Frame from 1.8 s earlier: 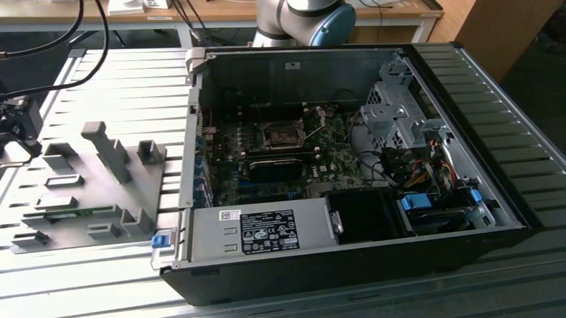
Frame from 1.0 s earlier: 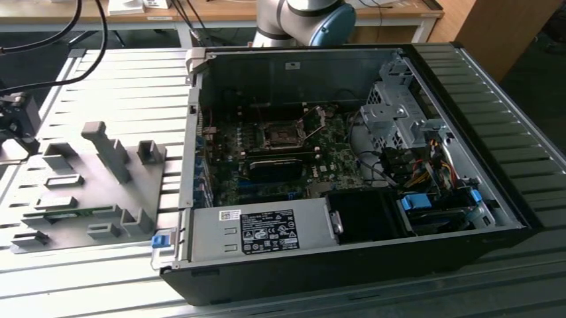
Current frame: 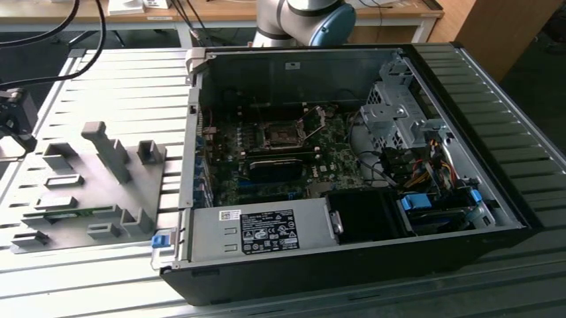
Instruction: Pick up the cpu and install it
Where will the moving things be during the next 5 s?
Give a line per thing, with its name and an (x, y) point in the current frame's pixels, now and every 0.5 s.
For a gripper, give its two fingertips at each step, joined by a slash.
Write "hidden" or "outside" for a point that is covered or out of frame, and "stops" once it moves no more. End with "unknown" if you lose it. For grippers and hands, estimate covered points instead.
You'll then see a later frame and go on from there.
silver square CPU: (8, 148) (7, 146) (6, 145) (4, 143) (3, 141) (2, 139) (0, 137) (0, 134) (0, 132) hidden hidden
gripper: (41, 161)/(9, 163) (40, 160)/(8, 162) (39, 159)/(7, 162) (37, 157)/(5, 160) (35, 155)/(2, 157) (33, 152)/outside (31, 151)/outside (29, 149)/outside (27, 147)/outside (24, 144)/outside (19, 140)/outside

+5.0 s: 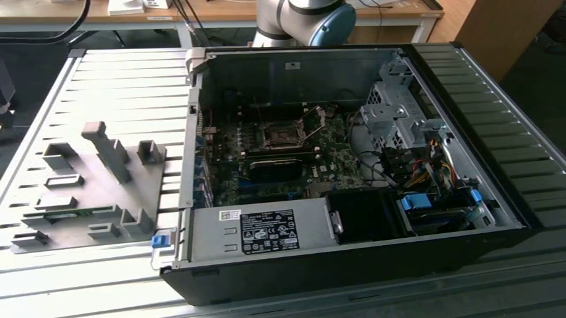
gripper: (19, 140)/outside (15, 136)/outside (10, 130)/outside (3, 124)/outside outside outside outside outside outside (1, 105)/outside (7, 104)/outside

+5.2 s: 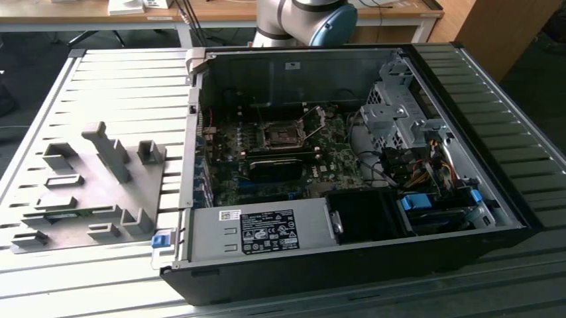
gripper: (9, 104)/outside (14, 104)/outside (19, 103)/outside (23, 103)/outside (26, 103)/outside (29, 102)/outside (32, 102)/outside (35, 102)/outside (38, 102)/outside (42, 101)/(2, 104) (45, 101)/(6, 103)

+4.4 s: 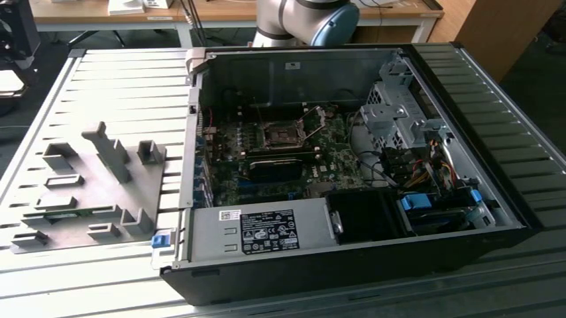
silver square CPU: (6, 83) (10, 83) (14, 82) (17, 82) (20, 82) (23, 82) (30, 82) (37, 82) (44, 82) (51, 81) (56, 81)
gripper: (41, 101)/(1, 104) (45, 101)/(6, 103) (48, 101)/(9, 103) (51, 101)/(12, 103) (54, 100)/(15, 103) (56, 100)/(18, 102) (62, 100)/(24, 102) (70, 99)/(31, 102) (77, 99)/(39, 101) (83, 98)/(45, 101) (88, 98)/(50, 100)

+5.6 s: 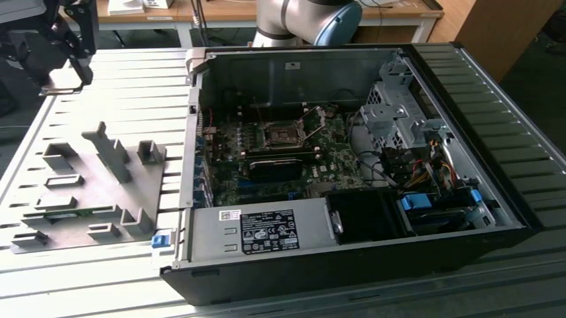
silver square CPU: (63, 80) (68, 80) (74, 80) (79, 80) (85, 80) (89, 80) (92, 80) (96, 80) (99, 79) (102, 79) (105, 79)
gripper: (94, 98)/(56, 100) (98, 97)/(61, 99) (103, 97)/(66, 99) (108, 97)/(72, 99) (113, 96)/(77, 98) (117, 96)/(81, 98) (121, 96)/(84, 98) (124, 96)/(88, 98) (127, 95)/(91, 97) (131, 95)/(95, 97) (134, 95)/(97, 97)

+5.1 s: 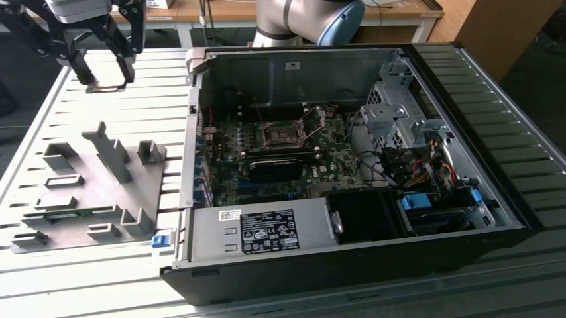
silver square CPU: (106, 79) (109, 79) (111, 79) (114, 79) (116, 79) (119, 79) (122, 79) (125, 78) (129, 78) (132, 78) (136, 78)
gripper: (134, 95)/(98, 97) (137, 95)/(101, 97) (139, 95)/(103, 97) (141, 94)/(105, 96) (143, 94)/(107, 96) (145, 94)/(110, 96) (148, 94)/(112, 96) (150, 94)/(115, 96) (154, 94)/(118, 96) (158, 93)/(123, 95) (161, 93)/(126, 95)

